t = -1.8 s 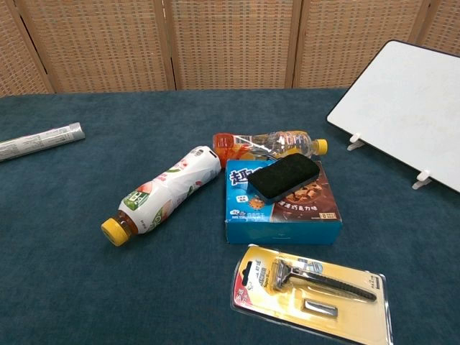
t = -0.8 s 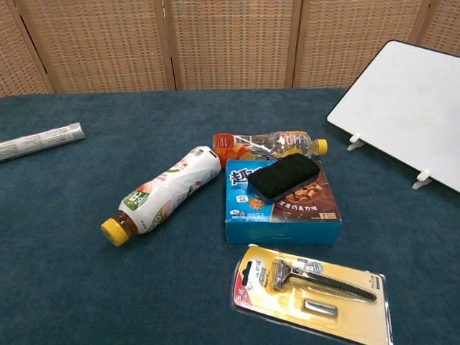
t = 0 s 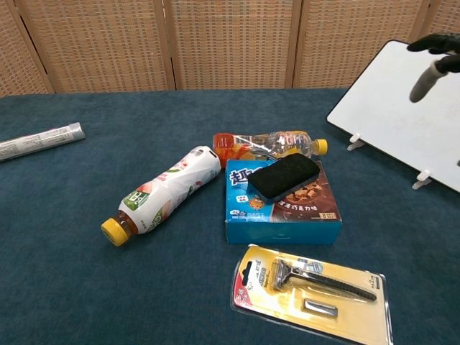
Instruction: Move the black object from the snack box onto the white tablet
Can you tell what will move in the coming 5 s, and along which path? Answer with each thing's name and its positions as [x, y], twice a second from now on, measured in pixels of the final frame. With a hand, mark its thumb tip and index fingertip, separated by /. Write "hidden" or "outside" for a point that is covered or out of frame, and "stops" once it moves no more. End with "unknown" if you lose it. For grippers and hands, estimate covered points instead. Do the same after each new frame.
silver robot hand: [459, 163]/[414, 99] [391, 157]/[349, 103] [345, 159]/[304, 115] [325, 171]/[284, 132] [309, 179]/[269, 143] [299, 183]/[263, 148] [298, 183]/[264, 152] [299, 183]/[267, 154] [300, 186]/[269, 157] [300, 191]/[270, 162] [302, 193]/[276, 164]

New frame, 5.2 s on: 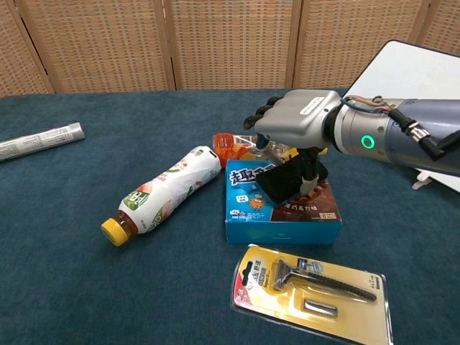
black whiteboard eraser: [292, 178] [295, 172] [329, 132] [402, 94] [449, 92] [443, 104] [444, 104] [446, 102] stops
silver robot hand: [303, 193]/[280, 164] [307, 186]/[284, 158] [336, 148]/[319, 118] [409, 111]/[396, 78] [458, 109]/[447, 76] [452, 120]/[439, 88] [452, 121]/[438, 89] [455, 119]/[440, 87] stops

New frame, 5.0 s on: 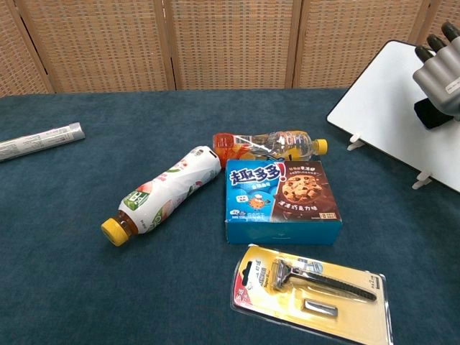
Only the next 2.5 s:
silver robot hand: [457, 120]/[441, 90] [456, 120]/[440, 90] [457, 121]/[436, 87] [456, 118]/[428, 82] [459, 72]/[440, 39] outside

